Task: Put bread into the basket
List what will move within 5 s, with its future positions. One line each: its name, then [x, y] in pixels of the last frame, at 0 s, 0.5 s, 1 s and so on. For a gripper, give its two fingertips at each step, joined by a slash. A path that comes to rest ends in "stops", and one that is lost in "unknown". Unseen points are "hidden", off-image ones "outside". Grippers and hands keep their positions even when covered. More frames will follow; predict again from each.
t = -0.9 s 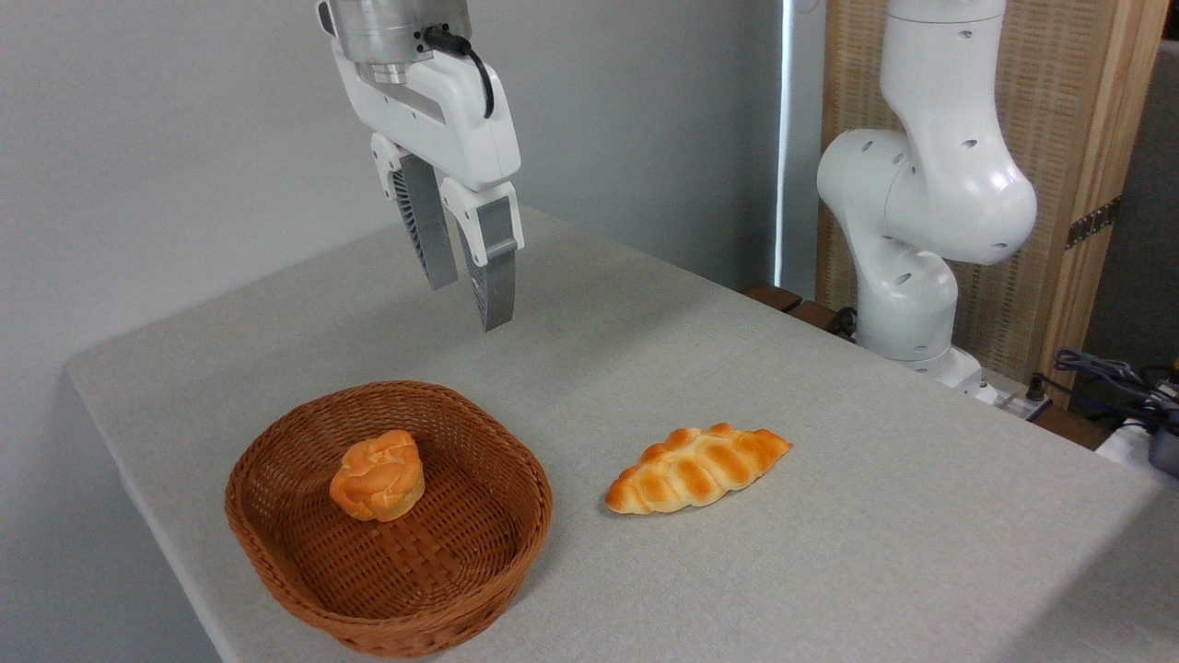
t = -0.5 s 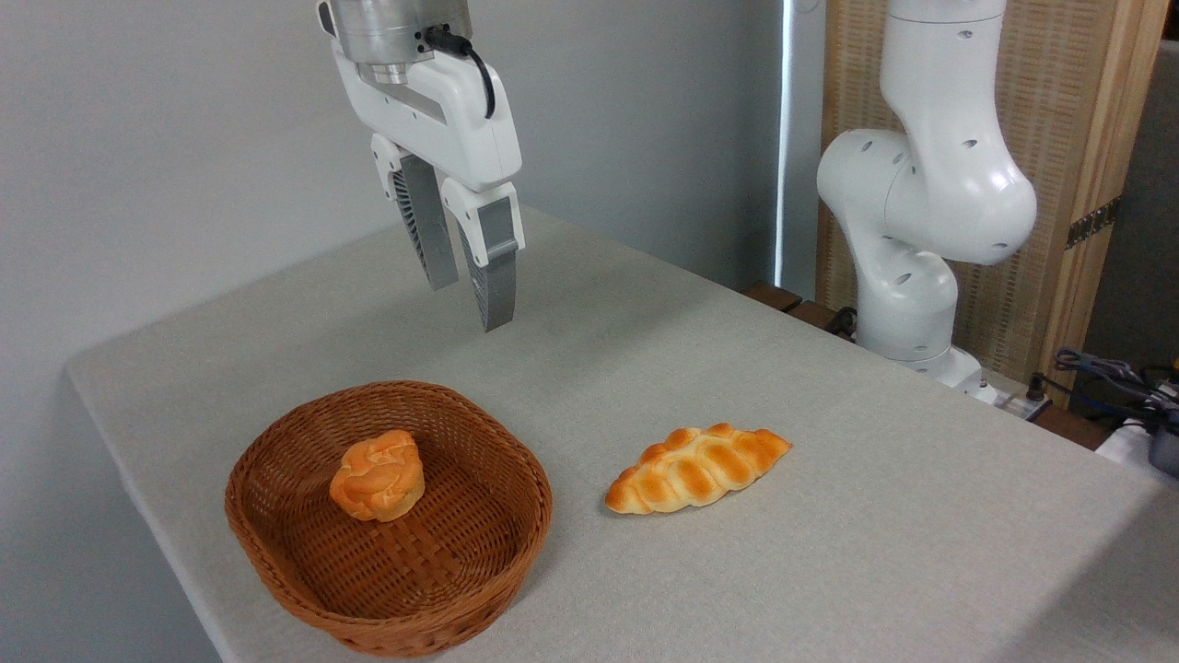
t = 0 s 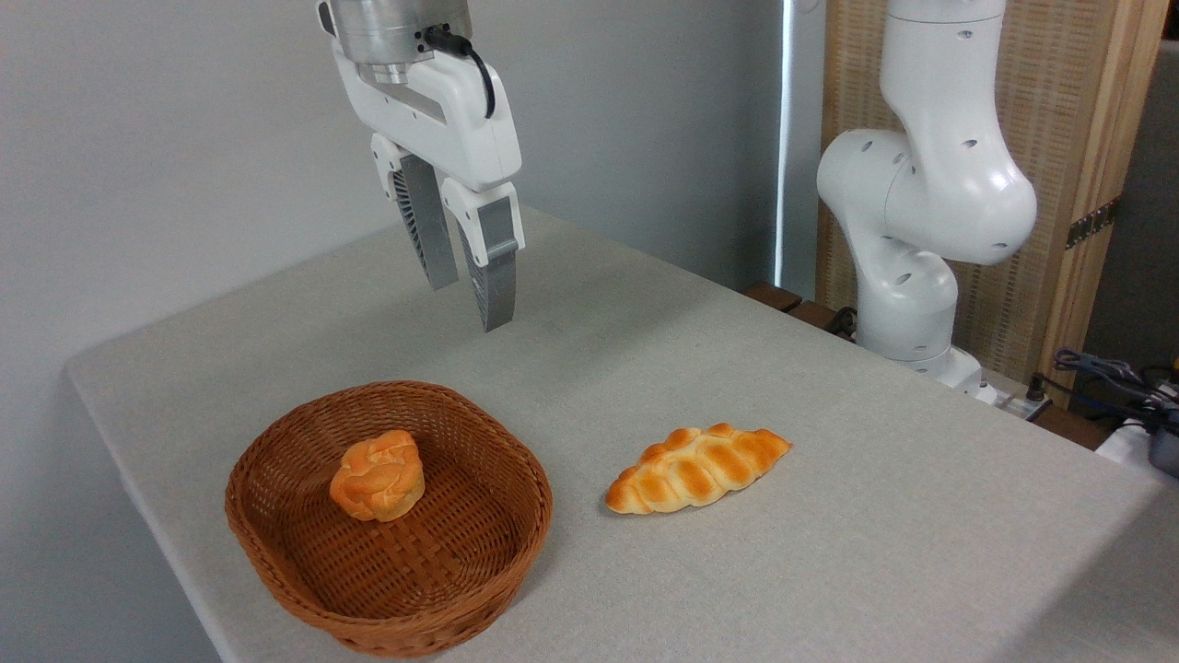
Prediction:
long golden croissant: [696, 470] [696, 470] [696, 470] [696, 470] [696, 470] [696, 470] [696, 470] [696, 470] [687, 475] [675, 470] [660, 457]
white gripper with gray fingers: [444, 285]/[497, 328] [487, 308]/[549, 350] [554, 335]/[615, 381] [658, 368]/[700, 425] [694, 390]/[739, 448] [723, 409]/[770, 468] [728, 421]/[774, 480] [715, 429]/[755, 488] [694, 444]/[732, 504] [663, 448]/[694, 501] [637, 444]/[656, 479]

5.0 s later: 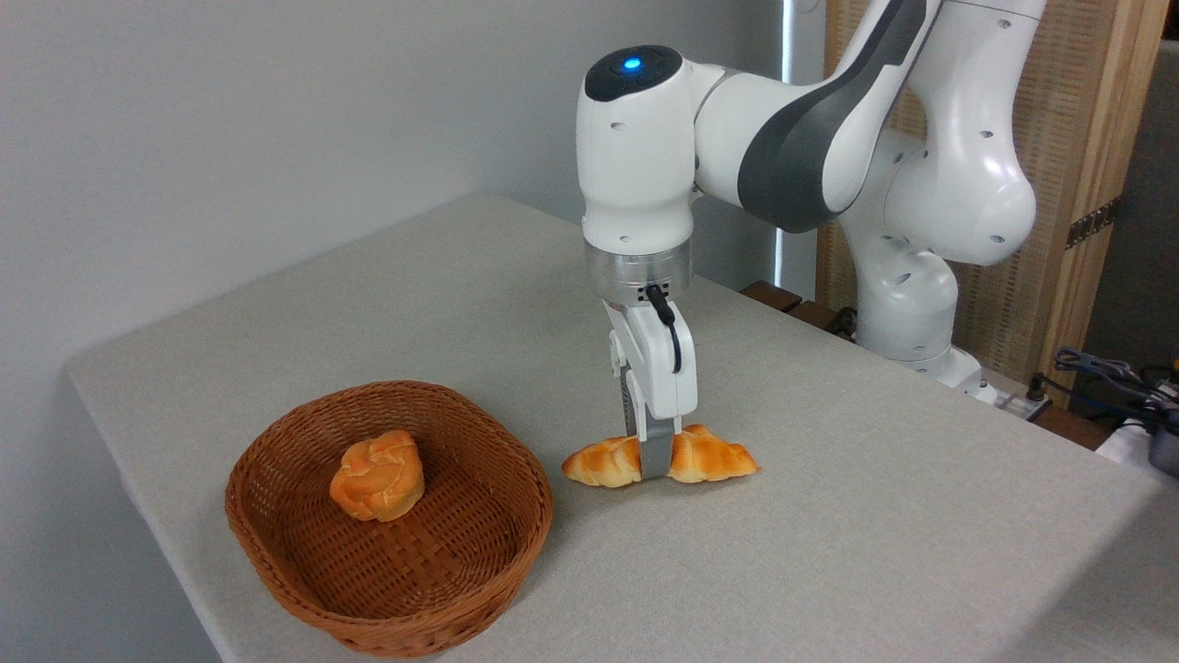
long golden croissant: [660, 457] [639, 402] [507, 398] [401, 445] [386, 463] [390, 477] [388, 502] [388, 519] stops
white gripper with gray fingers: [637, 444]/[656, 479] [615, 387]/[634, 420] [488, 382]/[505, 414] [384, 428]/[398, 461] [369, 448]/[382, 481] [369, 447]/[390, 500] [365, 446]/[389, 505] [379, 423]/[412, 483] [420, 365]/[470, 418] [456, 314]/[519, 360] [464, 306]/[531, 349]

